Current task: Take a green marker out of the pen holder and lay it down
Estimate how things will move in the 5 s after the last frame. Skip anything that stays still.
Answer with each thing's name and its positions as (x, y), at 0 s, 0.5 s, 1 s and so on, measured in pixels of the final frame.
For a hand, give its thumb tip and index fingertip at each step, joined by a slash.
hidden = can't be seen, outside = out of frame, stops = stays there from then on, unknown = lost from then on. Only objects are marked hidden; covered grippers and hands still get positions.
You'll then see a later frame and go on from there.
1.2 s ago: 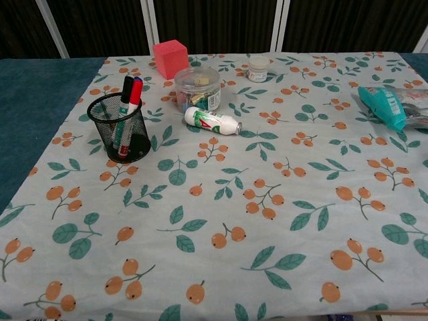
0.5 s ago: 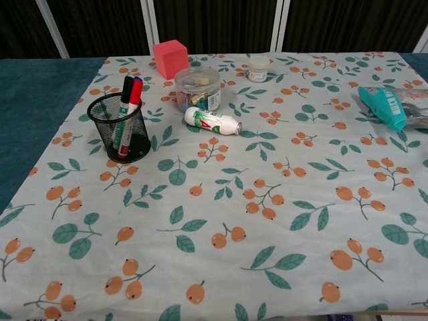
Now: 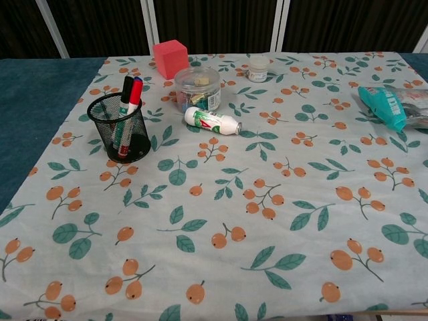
green marker with black cap: (122, 112) (122, 112) (122, 112) (122, 112) (122, 112) (122, 113) (124, 112) (126, 112) (125, 95) (94, 45) (49, 38)
white marker with blue cap: (126, 109) (126, 109) (126, 109) (126, 109) (126, 109) (126, 109) (127, 110) (128, 110) (126, 107) (114, 105) (122, 106)
black-fingered robot hand: outside (74, 43)/(79, 10) (104, 71)/(105, 56) (122, 83)/(120, 74) (127, 92)/(123, 84) (127, 96)/(122, 89) (125, 97)/(121, 92) (126, 97)/(123, 92) (121, 80)/(117, 74) outside (12, 28)/(13, 18)

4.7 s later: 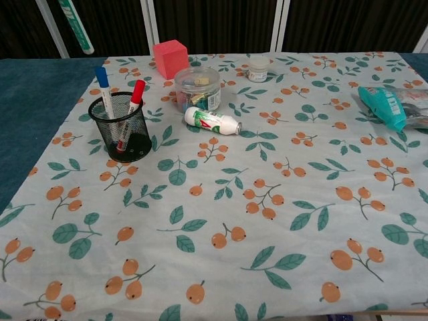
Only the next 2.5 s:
green marker with black cap: (74, 18) (33, 51) (58, 98) (78, 124) (85, 154) (88, 166)
white marker with blue cap: (108, 105) (132, 107) (128, 107) stops
black-fingered robot hand: outside (12, 28)/(13, 18) (45, 84)/(43, 77) (68, 116)/(68, 110) outside outside

